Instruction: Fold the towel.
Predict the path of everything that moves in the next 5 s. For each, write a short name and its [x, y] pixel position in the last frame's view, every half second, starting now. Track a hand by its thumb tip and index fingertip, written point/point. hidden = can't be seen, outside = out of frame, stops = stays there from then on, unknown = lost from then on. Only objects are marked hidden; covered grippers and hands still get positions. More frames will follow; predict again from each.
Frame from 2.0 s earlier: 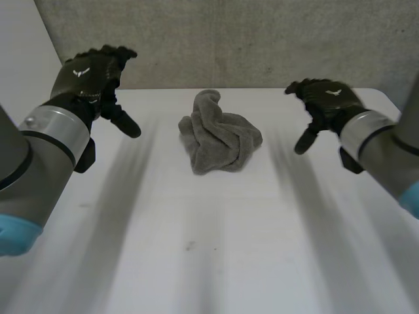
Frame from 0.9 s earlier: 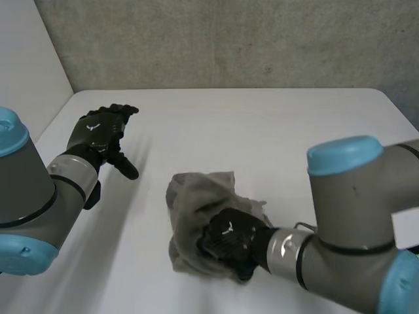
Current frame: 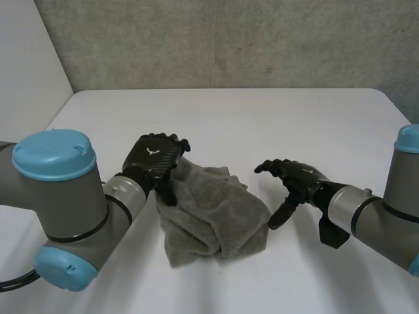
gray towel: [209, 213] [197, 199] [185, 185] [180, 182] [186, 197] [187, 200] [187, 198] [187, 196] [201, 193] [224, 191] [222, 189]
left robot hand: [172, 203]/[189, 149] [169, 209]/[184, 164] [166, 216]/[179, 180] [156, 213]/[167, 174] [135, 197]/[143, 136] [116, 193]/[124, 131] [102, 188]/[110, 131] [101, 191]/[109, 135] [114, 191]/[127, 137] [137, 189]/[157, 139] [145, 160]/[160, 127]
right robot hand: [272, 226]/[255, 171] [264, 214]/[247, 171] [257, 203]/[239, 171] [263, 197]/[245, 166] [289, 200]/[274, 154] [263, 202]/[238, 158] [210, 195]/[177, 162] [183, 184]/[159, 159] [229, 191]/[211, 169] [325, 211]/[308, 186] [327, 209]/[310, 184]

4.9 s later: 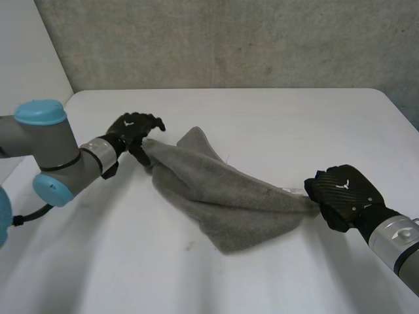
gray towel: [224, 191] [215, 179] [144, 149] [147, 200] [141, 184] [171, 165] [189, 93] [205, 98] [212, 175] [210, 181] [209, 182]
left robot hand: [147, 164]/[163, 129] [136, 144]/[148, 121] [110, 95]/[130, 60] [104, 173]/[130, 136] [91, 159]/[119, 117] [101, 159]/[122, 125] [101, 77]/[114, 49] [116, 104]/[125, 79] [137, 213]/[149, 173] [129, 207]/[144, 157] [116, 216]/[127, 187]
right robot hand: [325, 215]/[308, 189] [335, 188]/[318, 162] [339, 131]/[323, 97] [256, 223]/[237, 176] [209, 212]/[194, 170] [278, 136]/[262, 111] [295, 68]/[282, 43] [294, 102]/[279, 78] [277, 217]/[258, 194] [278, 225]/[258, 199] [278, 226]/[259, 200]

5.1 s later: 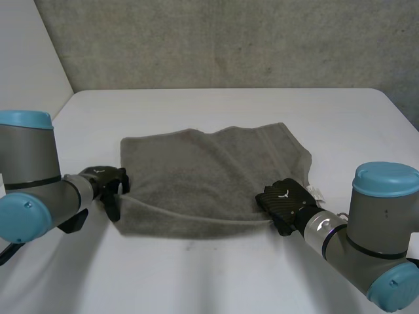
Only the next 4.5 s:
gray towel: [209, 182] [209, 183] [209, 183] [208, 159] [207, 134] [206, 125] [206, 125] [208, 130] [211, 136] [215, 143]
left robot hand: [115, 218]/[126, 192] [103, 216]/[116, 192] [105, 221]/[119, 194] [81, 146]/[90, 122] [57, 71]/[61, 50] [64, 66]/[67, 49] [93, 109]/[98, 97] [100, 130]/[105, 120] [91, 136]/[97, 128] [83, 143]/[90, 135]
right robot hand: [278, 226]/[259, 201] [278, 226]/[259, 200] [278, 226]/[259, 201] [307, 147]/[288, 122] [336, 68]/[318, 42] [331, 66]/[314, 43] [305, 116]/[288, 96] [307, 135]/[292, 116] [328, 133]/[317, 112] [349, 132]/[342, 108]

